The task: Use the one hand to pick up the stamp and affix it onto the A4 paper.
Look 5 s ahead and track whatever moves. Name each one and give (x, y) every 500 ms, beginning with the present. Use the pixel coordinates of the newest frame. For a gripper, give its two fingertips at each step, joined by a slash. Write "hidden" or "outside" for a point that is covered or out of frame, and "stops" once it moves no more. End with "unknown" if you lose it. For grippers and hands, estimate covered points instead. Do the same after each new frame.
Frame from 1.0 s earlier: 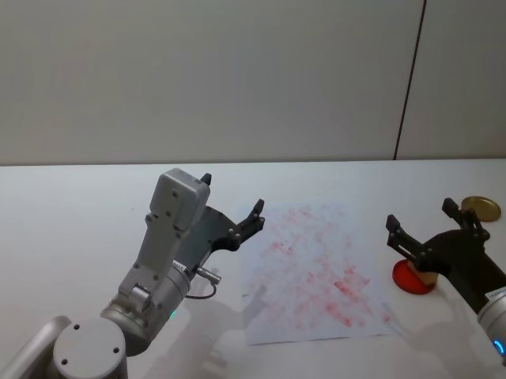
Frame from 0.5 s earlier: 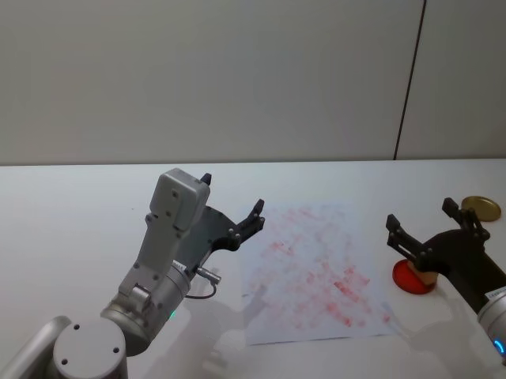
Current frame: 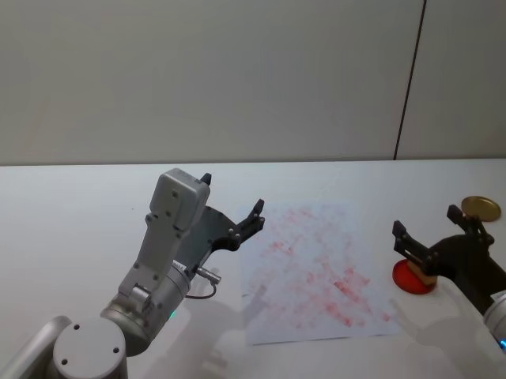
wooden block stamp: (424, 267) (424, 267) (424, 267) (423, 267) (421, 266) (419, 264) (407, 257) (373, 260) (354, 278) (348, 292) (348, 300)
robot's right gripper: (389, 235)/(438, 220) (399, 249)/(445, 234) (400, 265)/(444, 249) (396, 275)/(438, 259) (400, 277)/(426, 268) (410, 273)/(419, 270) (394, 265)/(403, 260) (359, 273)/(368, 268) (342, 290)/(350, 284) (338, 304)/(347, 297) (338, 314)/(347, 308)

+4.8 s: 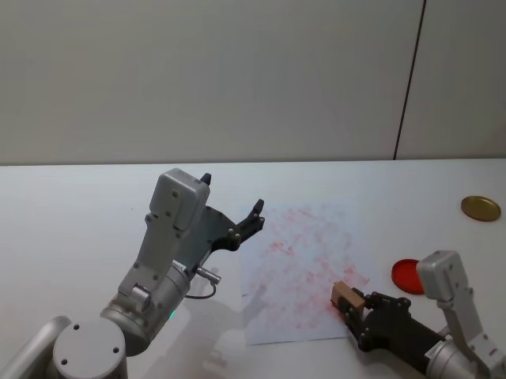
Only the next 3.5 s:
wooden block stamp: (348, 299) (349, 301) (353, 287) (366, 267) (391, 251) (409, 249) (415, 254) (419, 257)
robot's right gripper: (338, 311)/(347, 305) (340, 313)/(348, 307) (344, 308)/(352, 302) (356, 278)/(365, 272) (385, 260)/(394, 254) (402, 260)/(411, 255) (406, 265)/(416, 260) (401, 271)/(418, 262)

